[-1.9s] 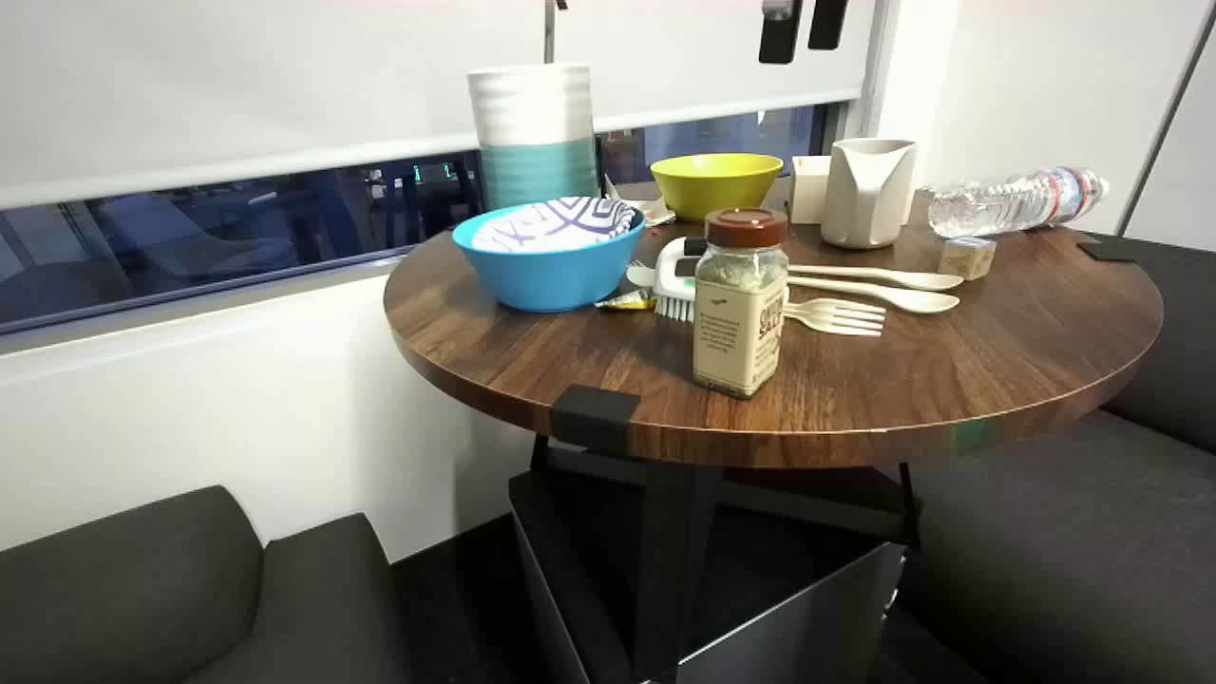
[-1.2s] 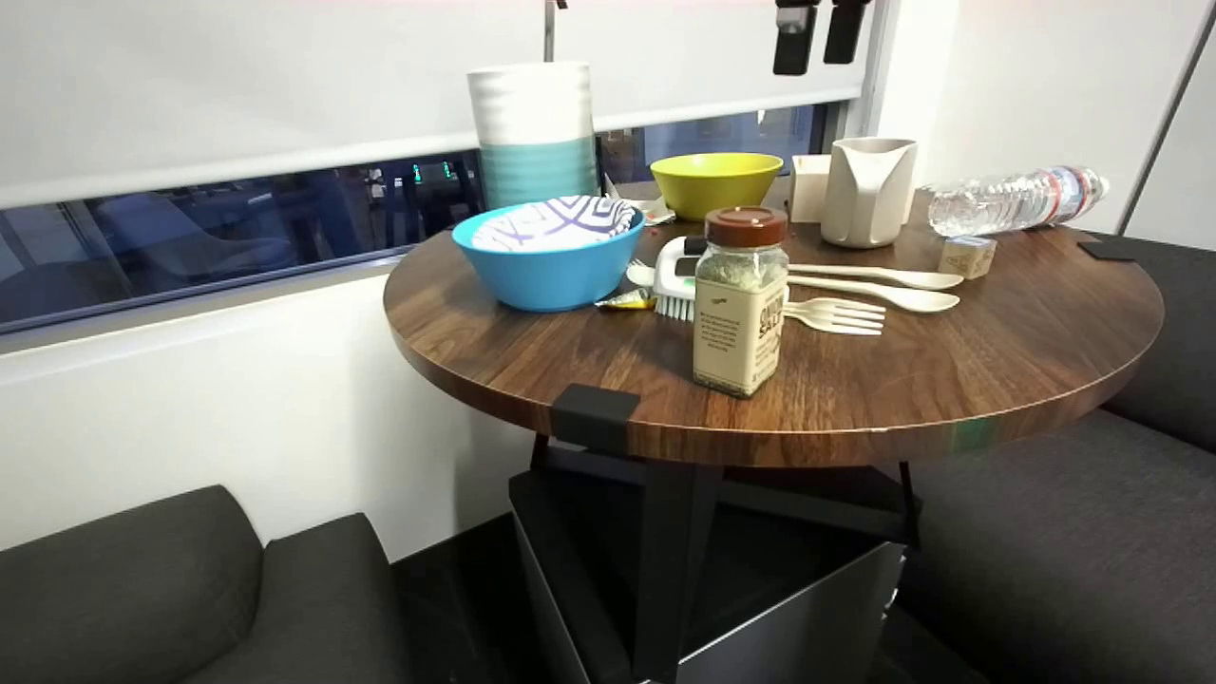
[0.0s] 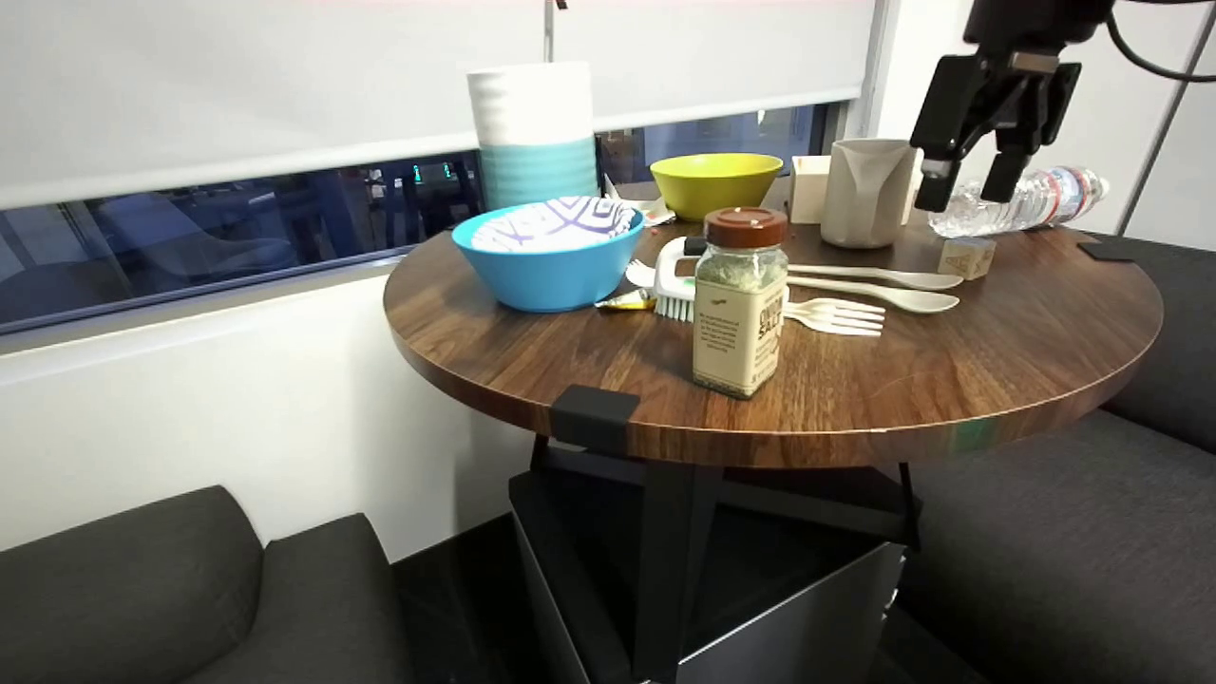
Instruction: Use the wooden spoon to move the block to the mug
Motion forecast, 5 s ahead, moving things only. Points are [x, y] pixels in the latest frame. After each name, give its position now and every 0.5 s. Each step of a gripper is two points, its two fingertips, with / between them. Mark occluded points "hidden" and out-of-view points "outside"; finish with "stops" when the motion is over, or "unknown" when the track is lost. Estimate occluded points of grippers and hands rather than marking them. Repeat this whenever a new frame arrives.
wooden block: [967, 256] [967, 256] [967, 256] [969, 251] [960, 225] [940, 224] [935, 241] [934, 254] stops
gripper: [993, 201]/[932, 211] [1003, 219]/[933, 231] [985, 243]/[929, 255] [970, 259]/[947, 266] [960, 226]/[939, 234] [928, 223]/[914, 234] [926, 243]/[917, 255] [925, 260]/[917, 273] [924, 263]/[915, 278] [922, 237]/[903, 270] [897, 228]/[877, 263]

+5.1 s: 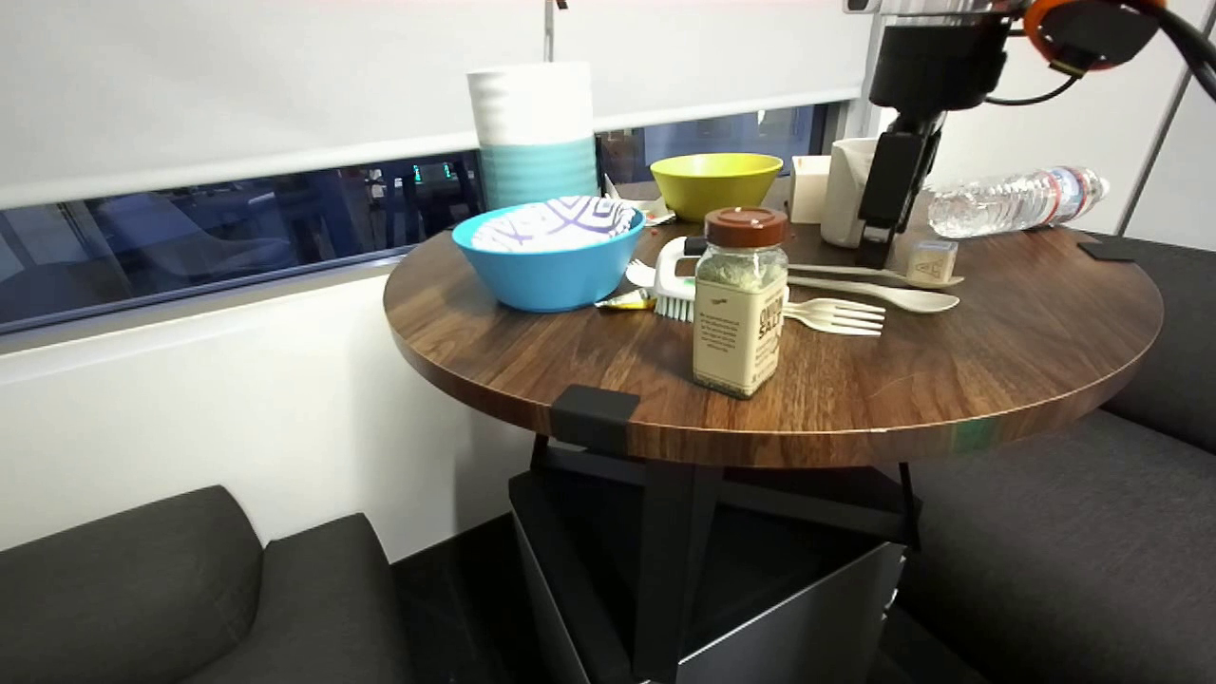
wooden block: [931, 262] [931, 262] [931, 262] [931, 262] [931, 262] [931, 262] [931, 262] [936, 251] [947, 217] [959, 169] [960, 155]
wooden spoon: [876, 276] [876, 276] [876, 276] [876, 276] [876, 276] [876, 276] [876, 276] [881, 265] [891, 233] [901, 188] [899, 174]
gripper: [890, 232]/[869, 266] [865, 253]/[850, 277] [854, 263]/[846, 276] [856, 256]/[842, 279] [854, 267]/[845, 281] [852, 271]/[847, 279] [851, 272]/[848, 277] [854, 271]/[851, 276] [868, 228]/[865, 232] [873, 180]/[870, 184] [872, 177]/[869, 181]

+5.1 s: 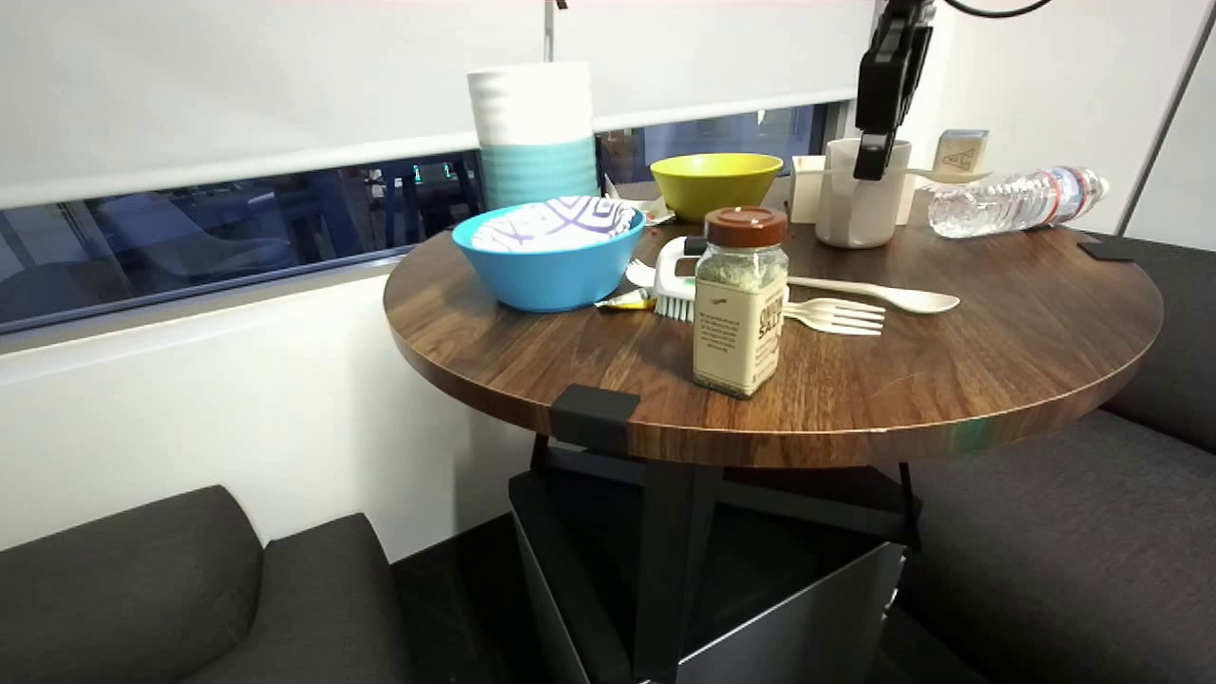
wooden block: [960, 154] [945, 102] [933, 73] [899, 75] [875, 90] [869, 106] [864, 110] hidden hidden hidden hidden
wooden spoon: [899, 173] [886, 119] [876, 84] [848, 80] [826, 87] [818, 100] [813, 97] [810, 92] [808, 70] [836, 64] [871, 103]
gripper: [870, 173]/[867, 177] [858, 120]/[854, 123] [857, 83]/[853, 86] [827, 79]/[823, 82] [805, 87]/[802, 88] [803, 99]/[800, 101] [795, 94]/[792, 95] [797, 91]/[794, 92] [797, 72]/[794, 72] [814, 54]/[812, 53] [854, 96]/[853, 96]

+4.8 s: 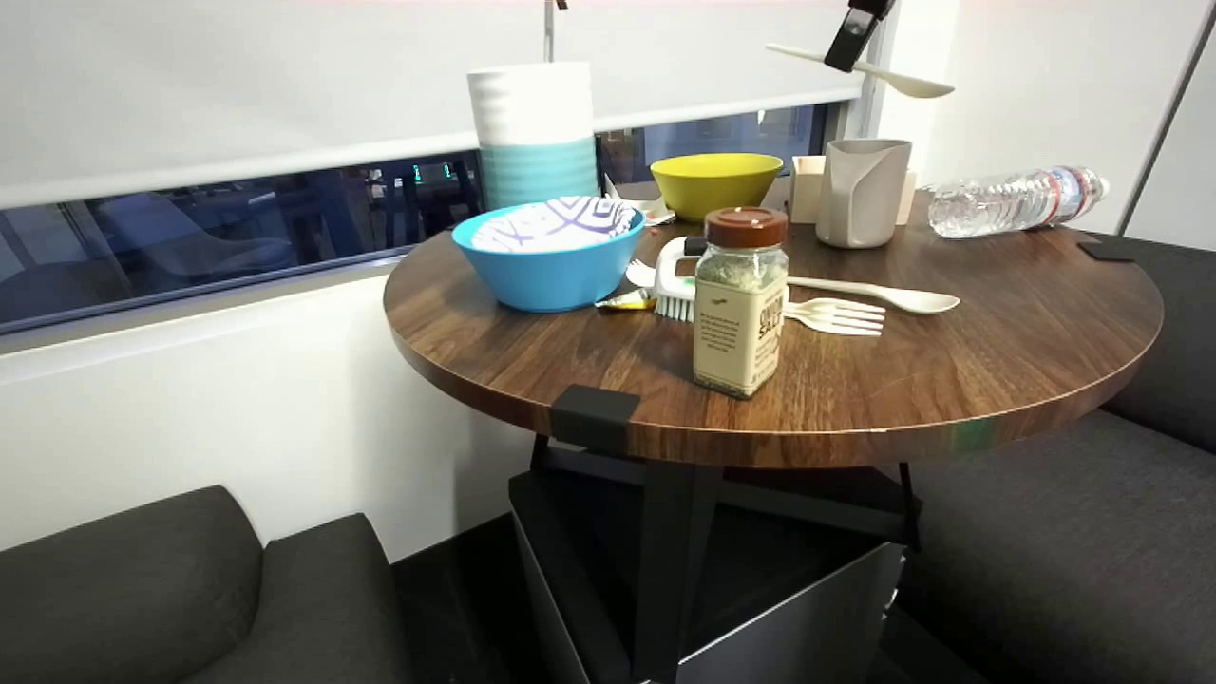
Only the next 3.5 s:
wooden spoon: [864, 68] [882, 154] [886, 204] [885, 237] [882, 264] [877, 274] stops
gripper: [838, 69]/[837, 69] [862, 151]/[862, 152] [854, 222]/[852, 225] [862, 241]/[859, 245] [857, 265]/[853, 269] [854, 272]/[848, 278] [857, 226]/[835, 249] [908, 110]/[890, 134]

